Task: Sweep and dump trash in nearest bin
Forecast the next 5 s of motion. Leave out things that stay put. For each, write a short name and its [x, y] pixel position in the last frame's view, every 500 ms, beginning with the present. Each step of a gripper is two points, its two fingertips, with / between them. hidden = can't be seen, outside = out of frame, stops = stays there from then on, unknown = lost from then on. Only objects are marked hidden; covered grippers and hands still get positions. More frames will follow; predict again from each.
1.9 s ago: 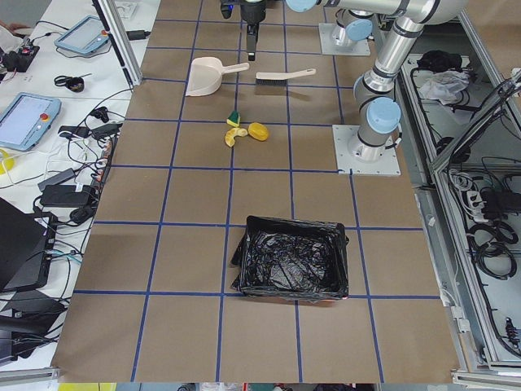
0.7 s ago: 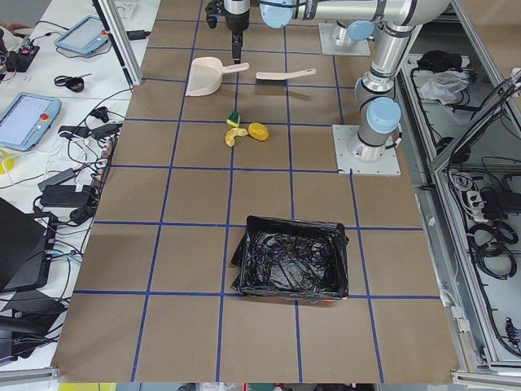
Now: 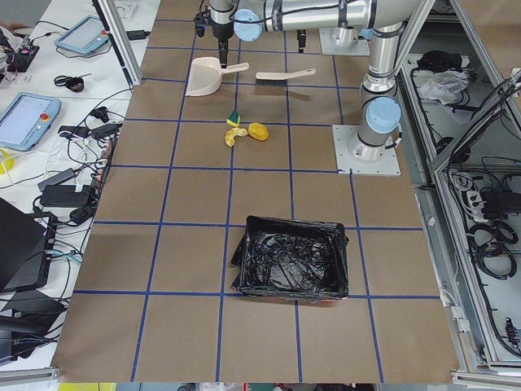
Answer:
beige dustpan: [209, 76] [209, 76] [209, 76] [209, 76] [210, 74] [210, 72] [194, 68] [179, 87] [199, 122] [216, 145] [230, 163]
beige hand brush with black bristles: [281, 77] [281, 77] [281, 77] [281, 77] [281, 77] [281, 77] [280, 77] [277, 74] [277, 70] [272, 78] [266, 91]
robot's left gripper: [224, 68]/[225, 52] [227, 68]/[228, 53] [232, 71]/[234, 57] [236, 74]/[239, 61] [240, 74]/[241, 67] [242, 71]/[243, 66] [226, 69]/[228, 64] [210, 93]/[215, 88] [218, 136]/[226, 131] [230, 172]/[239, 169] [233, 195]/[242, 194]
robot's right gripper: [298, 52]/[297, 40] [309, 74]/[308, 63] [310, 81]/[309, 70] [308, 80]/[307, 71] [308, 80]/[307, 71] [308, 79]/[307, 72] [308, 78]/[307, 74] [304, 75]/[304, 72] [298, 73]/[298, 70] [290, 78]/[291, 75] [285, 93]/[287, 89]

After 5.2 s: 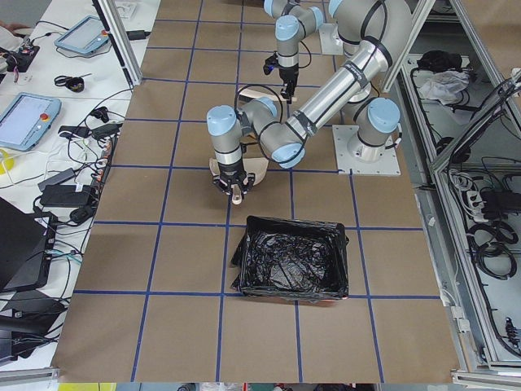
beige hand brush with black bristles: [263, 98] [265, 107] [266, 116] [262, 122] [256, 133] [255, 139] [256, 144] [257, 142] [258, 128] [260, 114] [247, 105]
orange-yellow oval bun: hidden hidden hidden hidden [251, 145] [251, 153] [251, 161] [252, 167] stops
robot's right gripper: [288, 103]/[290, 99] [297, 112]/[300, 108] [293, 120]/[295, 116] [290, 128]/[293, 124] [283, 139]/[285, 135] [279, 144]/[279, 140] [280, 145]/[279, 141] [287, 145]/[286, 141] [296, 132]/[294, 128] [284, 113]/[283, 109] [271, 95]/[272, 90]

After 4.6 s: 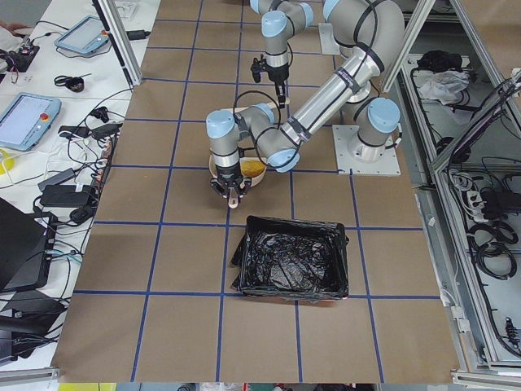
beige hand brush with black bristles: [260, 112] [246, 104] [233, 97] [231, 105] [230, 114] [233, 130] [240, 143] [247, 146] [247, 133] [240, 108] [234, 83]
robot's right gripper: [282, 110]/[281, 106] [269, 94]/[271, 90] [258, 102]/[260, 98] [255, 111]/[257, 107] [257, 123]/[259, 119] [266, 135]/[266, 130] [273, 140]/[271, 136] [280, 145]/[277, 141] [277, 131]/[274, 127] [264, 102]/[262, 98] [268, 70]/[267, 67]

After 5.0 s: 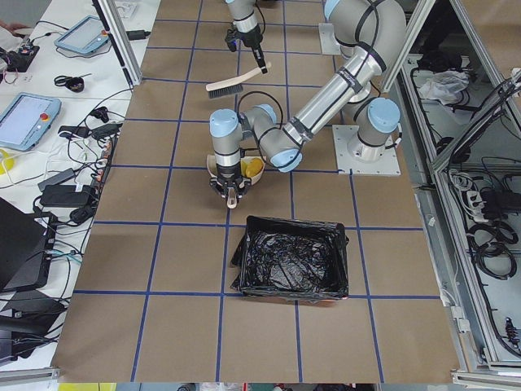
beige dustpan: [234, 172] [234, 171] [235, 172] [249, 202] [267, 235] [284, 267] [286, 268] [289, 269] [293, 266] [300, 261] [288, 248]
beige hand brush with black bristles: [233, 83] [248, 75] [262, 68] [267, 77] [270, 78] [273, 78] stops
orange-yellow oval bun: [254, 168] [255, 164] [256, 160] hidden hidden [311, 260] hidden hidden hidden hidden hidden
pale yellow croissant: hidden hidden [220, 167] [239, 198] [252, 230] [265, 261] hidden hidden hidden hidden hidden
robot's left gripper: [229, 201]/[238, 201] [230, 196]/[239, 196] [237, 212]/[247, 210] [261, 250]/[273, 248] [275, 291]/[288, 290] [279, 315]/[292, 316] [275, 305]/[289, 306] [275, 303]/[289, 303] [278, 304]/[292, 304] [283, 288]/[298, 288] [281, 279]/[296, 278]
robot's right gripper: [267, 72]/[266, 68] [287, 61]/[286, 58] [290, 69]/[290, 65] [296, 76]/[296, 73] [300, 78]/[299, 74] [301, 78]/[301, 74] [302, 78]/[301, 75] [301, 78]/[301, 75] [301, 79]/[300, 73] [299, 80]/[298, 67] [290, 74]/[288, 60]

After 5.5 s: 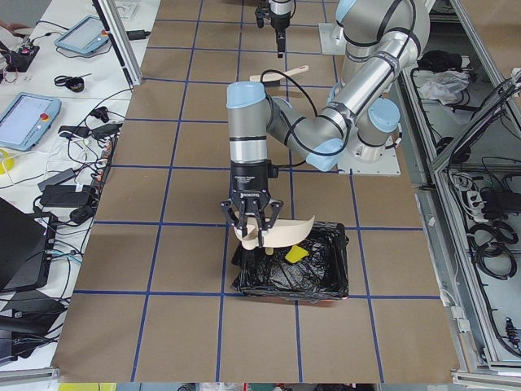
beige dustpan: [274, 233] [242, 196] [211, 159] [179, 122] [186, 104] [194, 86] [201, 74] [205, 73] [207, 75] stops
robot's left gripper: [240, 239]/[254, 240] [217, 203]/[230, 204] [212, 177]/[223, 176] [208, 140]/[217, 137] [216, 105]/[221, 101] [228, 86]/[231, 80] [235, 81]/[238, 76] [238, 75]/[240, 70] stops
robot's right gripper: [278, 54]/[277, 41] [271, 21]/[269, 8] outside outside stops

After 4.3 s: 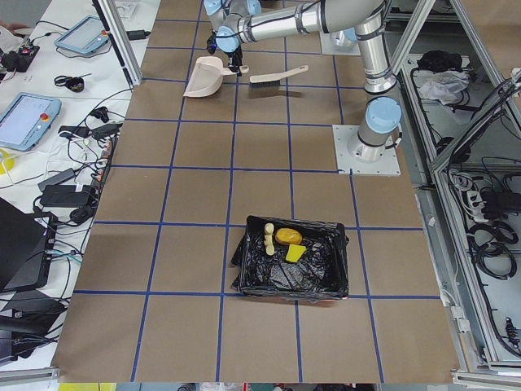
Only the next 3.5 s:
robot's left gripper: [240, 76]/[242, 71] [241, 75]/[242, 70] [242, 76]/[243, 71] [244, 76]/[245, 71] [245, 75]/[246, 64] [240, 70]/[240, 56] [228, 67]/[232, 51] [233, 65]/[236, 49]

